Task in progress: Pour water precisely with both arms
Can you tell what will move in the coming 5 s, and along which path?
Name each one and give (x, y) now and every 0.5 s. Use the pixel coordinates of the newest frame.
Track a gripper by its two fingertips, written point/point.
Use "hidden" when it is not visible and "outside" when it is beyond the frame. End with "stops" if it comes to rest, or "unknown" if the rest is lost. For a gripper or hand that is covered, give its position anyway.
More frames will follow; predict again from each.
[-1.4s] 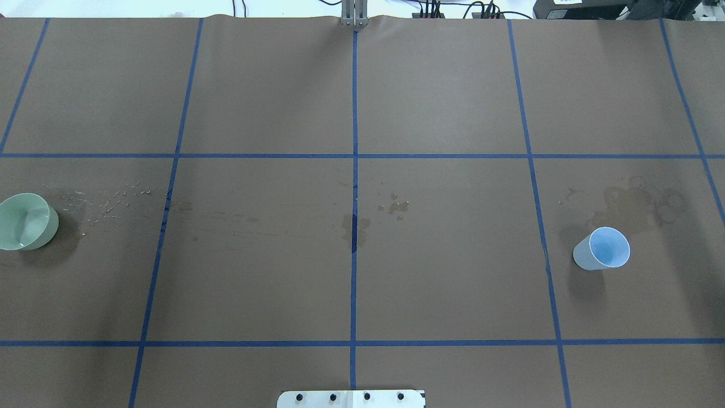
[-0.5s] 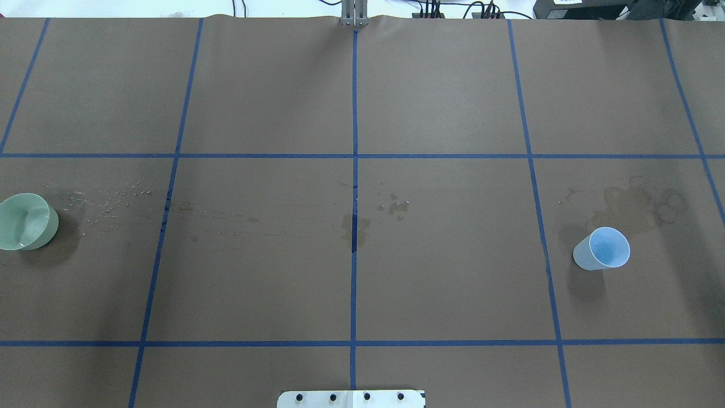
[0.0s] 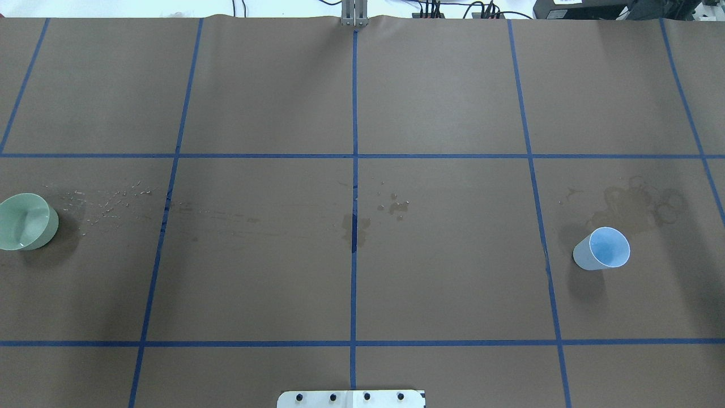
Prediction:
pale green bowl: (27, 222) (27, 222) (27, 222) (27, 222) (27, 222) (28, 221) (31, 212) (44, 196) (93, 145) (187, 148) (281, 151)
robot's left gripper: outside outside outside outside/(11, 208) outside/(12, 216) outside/(8, 222) (1, 220)/(6, 219) (22, 207)/(23, 206) (62, 148)/(63, 147) (196, 112)/(197, 111) (309, 153)/(310, 152)

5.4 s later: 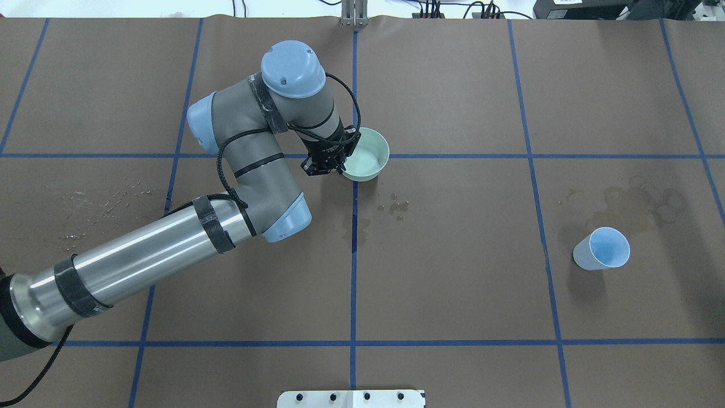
robot's left gripper: (339, 169)/(340, 168) (338, 174)/(339, 174) (331, 169)/(346, 158) (318, 146)/(354, 118) (311, 134)/(348, 104) (259, 141)/(302, 115) (140, 153)/(190, 138) (127, 154)/(178, 141) stops
robot's right gripper: outside outside outside outside (706, 175)/outside (655, 225)/(717, 237) (633, 235)/(692, 245) (607, 251)/(661, 260) (596, 263)/(645, 273) (598, 271)/(647, 277) (599, 271)/(646, 275)

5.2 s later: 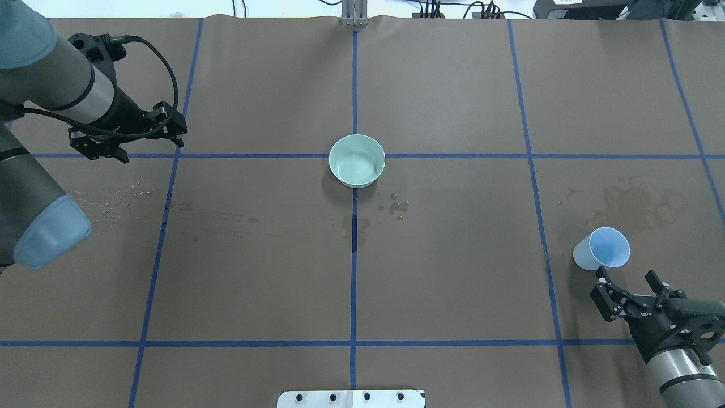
robot's right gripper: (600, 270)/(647, 274) (594, 272)/(640, 275) (588, 273)/(634, 276) (588, 269)/(634, 272) (586, 265)/(632, 267) (586, 261)/(632, 264) (582, 255)/(628, 259) (586, 251)/(633, 255) (584, 251)/(630, 255) (584, 247)/(629, 252) (586, 245)/(632, 251)

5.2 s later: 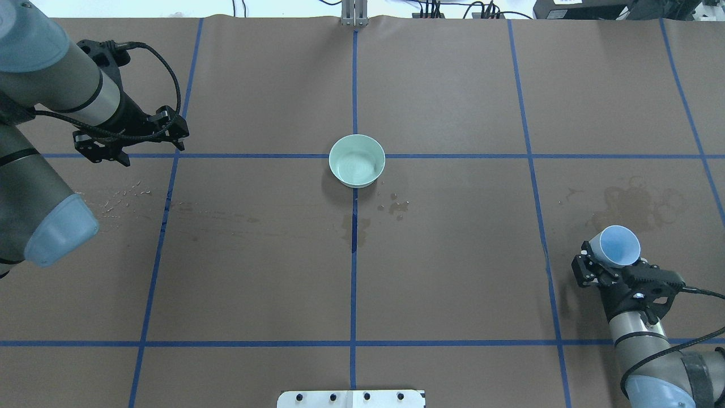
light blue cup: (614, 248) (603, 223) (586, 198) (513, 173) (449, 153) (427, 159) (406, 165) (393, 170) (391, 173) (385, 172) (384, 169)
robot's left gripper: (130, 160)/(180, 146) (130, 159)/(180, 146) (130, 158)/(180, 144) (124, 153)/(175, 143) (80, 141)/(132, 142) (47, 141)/(100, 146) stops
robot's right gripper: (585, 245)/(629, 250) (577, 229)/(610, 232) (557, 199)/(590, 197) (477, 168)/(509, 157) (419, 166)/(451, 152) (393, 173)/(422, 157) (386, 179)/(413, 160) (382, 185)/(407, 166) (376, 183)/(401, 163) (374, 181)/(396, 160) (373, 180)/(395, 156)

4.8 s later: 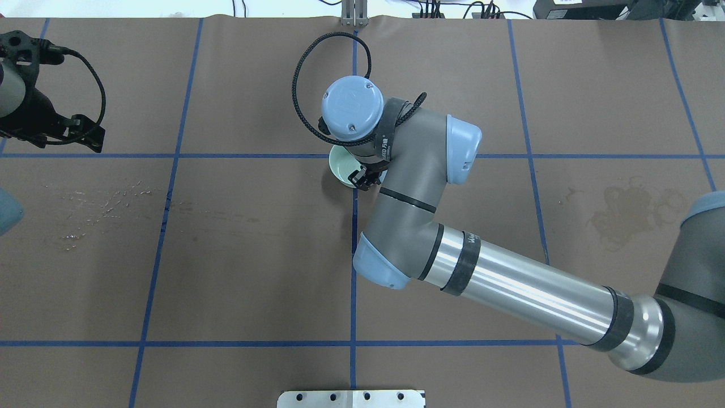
light blue cup: (384, 170) (385, 169) (385, 168) (389, 172) (389, 173) (387, 172) hidden hidden (497, 135) (633, 144) (666, 167)
robot's right gripper: (377, 182)/(398, 159) (372, 177)/(393, 153) (376, 179)/(395, 153) (383, 188)/(400, 161) (383, 190)/(398, 162) (374, 186)/(392, 159) (356, 175)/(379, 151) (371, 162)/(403, 151) (481, 136)/(517, 139) (604, 147)/(641, 155) (663, 177)/(698, 184)

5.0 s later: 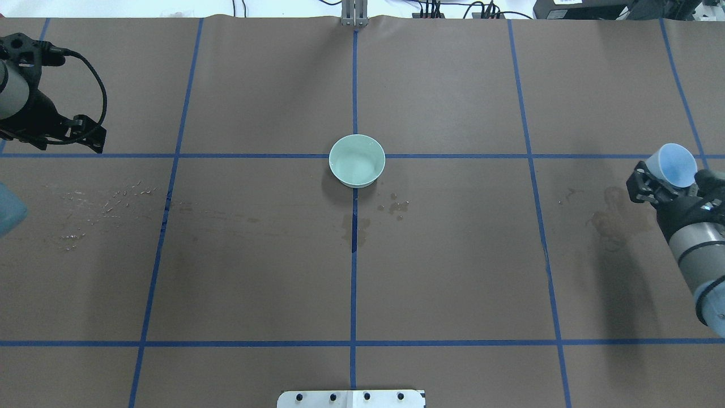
light blue cup: (668, 169) (691, 190) (703, 207) (700, 217) (698, 222) (697, 224) (695, 228) (692, 233) stops
robot's right gripper: (666, 178)/(701, 185) (683, 194)/(718, 199) (677, 206)/(712, 210) (674, 217)/(709, 220) (671, 224)/(705, 226) (669, 226)/(704, 228) (668, 226)/(708, 228) (672, 227)/(718, 229) (690, 228)/outside (686, 226)/outside (681, 224)/outside

